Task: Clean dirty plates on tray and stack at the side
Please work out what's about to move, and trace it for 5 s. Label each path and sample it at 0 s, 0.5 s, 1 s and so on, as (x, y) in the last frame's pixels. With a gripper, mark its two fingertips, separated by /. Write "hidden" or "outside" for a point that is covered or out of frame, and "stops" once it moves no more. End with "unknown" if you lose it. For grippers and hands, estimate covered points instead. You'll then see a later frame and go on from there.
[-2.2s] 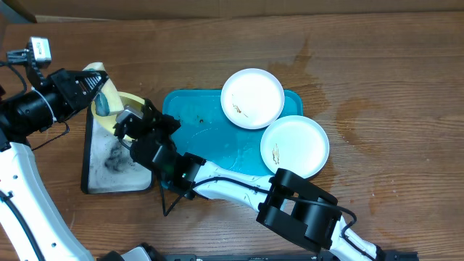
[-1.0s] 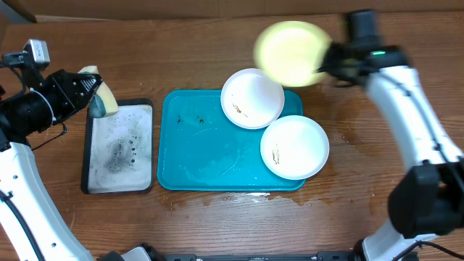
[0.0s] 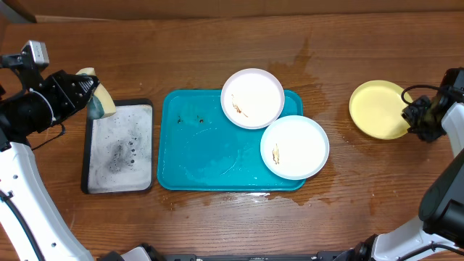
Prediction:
white plate: (294, 147) (294, 147) (294, 147) (293, 147) (292, 147) (268, 158) (252, 156) (241, 156) (231, 155) (220, 155) (217, 155)
yellow and green sponge: (96, 94) (102, 94) (104, 95) (99, 102) (93, 111) (94, 112) (95, 113) stops
robot's left gripper: (97, 81)/(97, 81) (102, 81)/(103, 81) (105, 83)/(105, 83) (94, 88)/(94, 88) (93, 102)/(93, 101) (95, 100)/(96, 100) (97, 102)/(97, 102) stops
robot's right gripper: (407, 117)/(417, 128) (366, 119)/(386, 132) (329, 137)/(348, 142) (323, 150)/(334, 153) (324, 155)/(325, 155) (300, 167)/(301, 167) (242, 160)/(244, 160) (269, 149)/(281, 148) (276, 155)/(284, 154) (247, 155)/(252, 155) (236, 149)/(247, 147)

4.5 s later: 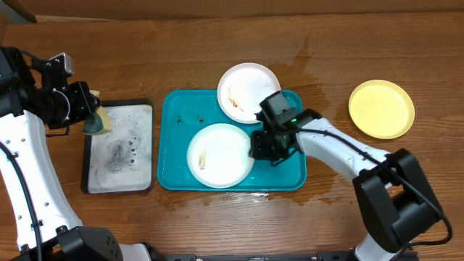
yellow and green sponge: (96, 114) (98, 113) (143, 108) (184, 128) (200, 142) (213, 145) (210, 151) (208, 155) stops
robot's left gripper: (98, 103)/(98, 103) (99, 103)/(99, 102) (153, 96)/(153, 96) (199, 122)/(199, 122) (211, 134)/(212, 134) (224, 138)/(224, 138) (220, 146)/(220, 146) (214, 148)/(221, 152) (206, 145)/(220, 153) (206, 159)/(213, 163) (200, 163)/(213, 170)
robot's right gripper: (247, 155)/(252, 155) (236, 149)/(247, 147) (249, 151)/(261, 151) (249, 151)/(255, 152) (252, 155)/(254, 155) stops

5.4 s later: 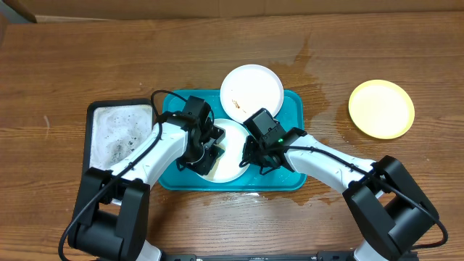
yellow and green sponge: (208, 157) (207, 155) (206, 151) (205, 143) (205, 140) (207, 137) (210, 114) (213, 92) (219, 97) (222, 116) (222, 125)
robot's left gripper: (203, 167)/(208, 170) (204, 168)/(205, 168) (199, 155)/(200, 155) (199, 146)/(199, 146) (200, 140)/(200, 140) (202, 136)/(202, 136) (210, 121)/(210, 121) (218, 70)/(219, 70) (220, 119)/(220, 119) (222, 138)/(222, 138) (223, 133)/(223, 133)

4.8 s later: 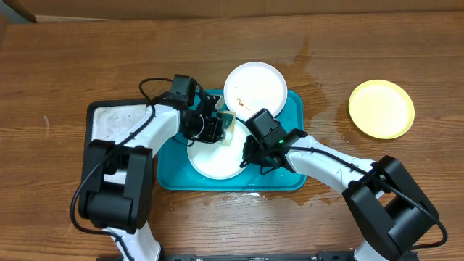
white plate: (220, 147) (219, 147) (219, 146) (220, 145) (220, 146) (216, 146) (204, 123) (186, 121) (148, 113) (116, 118) (108, 123)
yellow and green sponge: (223, 127) (220, 122) (208, 114) (185, 88) (163, 75) (119, 65) (89, 57) (77, 57) stops
robot's left gripper: (223, 136)/(224, 136) (216, 130)/(217, 130) (200, 126)/(200, 126) (177, 96)/(178, 96) (159, 88)/(159, 88) (117, 75)/(117, 75) (98, 70)/(98, 70) (86, 70)/(86, 70) stops
robot's right gripper: (250, 155)/(252, 155) (250, 155)/(252, 155) (250, 154)/(252, 155) (243, 152)/(257, 156) (250, 155)/(253, 155) (250, 154)/(250, 154) (241, 120)/(241, 120) (229, 118)/(229, 118) (187, 101)/(187, 100) (152, 108)/(152, 108) (132, 100)/(132, 100)

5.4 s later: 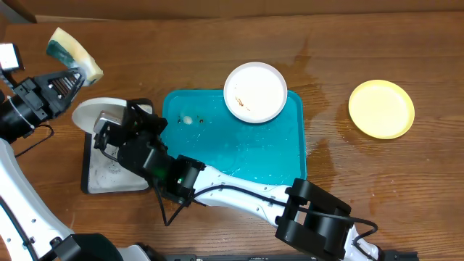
white plate: (108, 120) (108, 130) (115, 123) (114, 130) (116, 143) (120, 156) (118, 131) (117, 107) (116, 90) (117, 105) (138, 112)
robot's right gripper: (134, 105)/(134, 105) (134, 116)/(135, 116) (144, 100)/(144, 100) (140, 112)/(140, 112) (139, 129)/(139, 129) (143, 131)/(143, 131) (138, 96)/(138, 96) (129, 78)/(129, 78) (126, 78)/(126, 78) (134, 93)/(134, 93) (160, 91)/(160, 91)

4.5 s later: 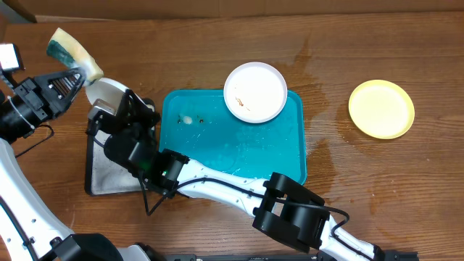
white plate: (117, 105) (138, 112) (148, 105) (181, 96) (279, 73) (371, 76) (379, 98) (382, 107) stops
yellow and green sponge: (75, 57) (75, 57) (75, 57) (75, 57) (86, 59) (104, 60) (110, 62) (134, 67) (154, 72) (160, 76) (158, 76)
robot's left gripper: (87, 70)/(87, 70) (87, 70)/(87, 70) (87, 70)/(87, 70) (87, 71)/(87, 71) (91, 73)/(91, 73) (114, 72)/(115, 72) (122, 74)/(122, 74) (138, 80)/(138, 80) (164, 87)/(165, 87) (162, 89)/(162, 89) (161, 89)/(161, 89)
robot's right gripper: (134, 93)/(134, 93) (160, 91)/(160, 91) (181, 83)/(181, 83) (205, 90)/(205, 90) (323, 63)/(323, 63) (436, 101)/(436, 101) (414, 108)/(431, 123) (333, 78)/(353, 82) (284, 75)/(302, 72) (277, 78)/(286, 76) (281, 84)/(285, 83)

